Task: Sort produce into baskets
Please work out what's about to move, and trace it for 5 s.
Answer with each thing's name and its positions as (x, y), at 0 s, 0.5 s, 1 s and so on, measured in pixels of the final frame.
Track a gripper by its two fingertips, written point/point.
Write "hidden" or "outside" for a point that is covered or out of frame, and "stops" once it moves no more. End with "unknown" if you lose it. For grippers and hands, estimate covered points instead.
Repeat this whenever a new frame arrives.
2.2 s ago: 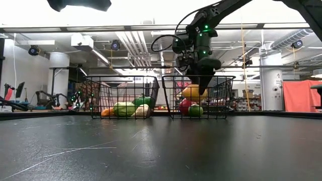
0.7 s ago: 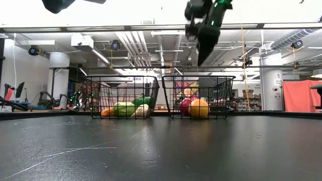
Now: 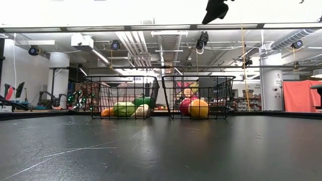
red bell pepper: hidden hidden hidden hidden hidden hidden hidden hidden (125, 22) (127, 45) (131, 71)
left gripper: outside outside outside outside outside outside outside outside (122, 24)/(126, 17) (125, 46)/(130, 39) (129, 71)/(134, 66)
right gripper: (204, 25)/(202, 23) (206, 30)/(204, 28) (204, 31)/(202, 29) (203, 30)/(201, 28) (203, 30)/(201, 28) (202, 30)/(200, 27) (202, 29)/(199, 27) (201, 29)/(199, 26) (209, 29)/(207, 26) (212, 28)/(210, 26) (212, 28)/(209, 26)

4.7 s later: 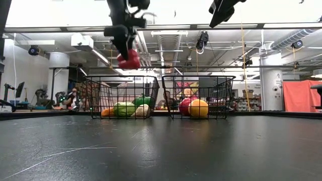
red bell pepper: (129, 60) (133, 78) (136, 86) (137, 88) (136, 90) (134, 93) (134, 94) (134, 94) (134, 98) (133, 102) (133, 105)
left gripper: (126, 60)/(132, 54) (131, 78)/(136, 73) (133, 85)/(138, 81) (134, 87)/(139, 83) (133, 90)/(138, 85) (132, 92)/(137, 88) (132, 93)/(137, 89) (132, 94)/(137, 89) (134, 82)/(138, 77) (136, 68)/(140, 62) (132, 47)/(136, 39)
right gripper: (212, 28)/(209, 26) (212, 28)/(209, 26) (212, 28)/(209, 26) (212, 28)/(209, 26) (212, 28)/(209, 26) (212, 28)/(209, 26) (212, 28)/(209, 26) (212, 28)/(209, 26) (213, 28)/(211, 26) (215, 28)/(212, 26) (223, 23)/(220, 20)

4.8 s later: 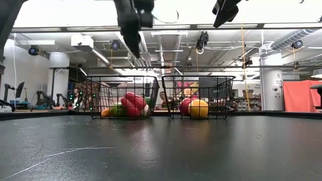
red apple: hidden hidden hidden hidden hidden hidden hidden hidden (300, 15) (232, 10) (194, 35)
left gripper: (138, 59)/(141, 52) (124, 29)/(127, 20) (112, 5)/(115, 2) (112, 7)/(114, 4) (112, 6)/(114, 3) (112, 6)/(115, 3) (113, 6)/(115, 3) (113, 6)/(116, 3) (114, 6)/(116, 3) (110, 7)/(114, 5) (103, 16)/(106, 13)
right gripper: (216, 28)/(213, 26) (233, 14)/(231, 12) (258, 3)/(255, 1) outside outside outside outside outside (309, 0)/(289, 0) (237, 0)/(227, 0) (194, 29)/(202, 27)

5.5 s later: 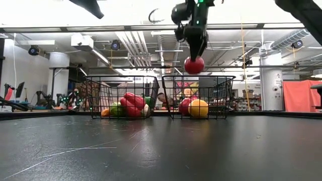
red apple: (194, 65) (195, 79) (200, 85) (201, 90) (200, 92) (197, 100) (194, 108) stops
dark red round fruit: (187, 107) (187, 107) (187, 107) (187, 107) (187, 107) (184, 107) (182, 107) stops
left gripper: (100, 19)/(104, 16) (100, 19)/(104, 16) (100, 19)/(104, 16) (101, 19)/(104, 15) (101, 19)/(105, 15) (101, 18)/(105, 15) (100, 18)/(105, 14) (80, 25)/(85, 20) (34, 41)/(37, 37) (0, 55)/(6, 46) (0, 80)/(0, 75)
right gripper: (193, 62)/(199, 58) (193, 76)/(199, 72) (197, 83)/(203, 79) (199, 88)/(204, 84) (198, 91)/(204, 86) (198, 90)/(204, 85) (205, 72)/(206, 67) (228, 49)/(223, 45) (265, 45)/(261, 43) (247, 37)/(242, 35) (242, 35)/(238, 33)

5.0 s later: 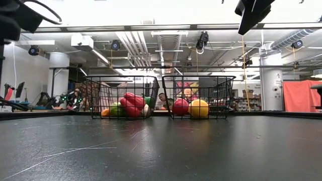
large orange: hidden hidden hidden hidden hidden hidden (1, 103) (26, 105) (25, 106) (38, 105) (46, 105)
left gripper: (0, 80)/(0, 75) (0, 93)/(0, 88) (0, 102)/(0, 97) (0, 106)/(0, 101) (0, 106)/(0, 101) (0, 103)/(0, 99) (4, 93)/(8, 90) (9, 88)/(15, 86) (27, 88)/(32, 86) (24, 96)/(33, 92) (29, 100)/(40, 93)

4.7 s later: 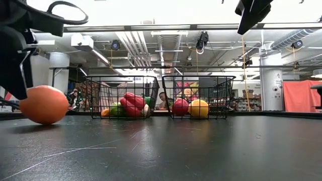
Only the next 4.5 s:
large orange: (44, 105) (45, 105) (42, 106) (42, 106) (39, 106) (41, 106) (49, 106) (57, 106) (62, 106) (67, 106)
left gripper: (23, 100)/(33, 94) (32, 99)/(42, 92) (37, 93)/(44, 84) (52, 83)/(54, 79) (61, 84)/(51, 77) (56, 86)/(37, 78) (47, 100)/(27, 89) (51, 107)/(38, 98) (56, 110)/(46, 100) (61, 112)/(53, 103)

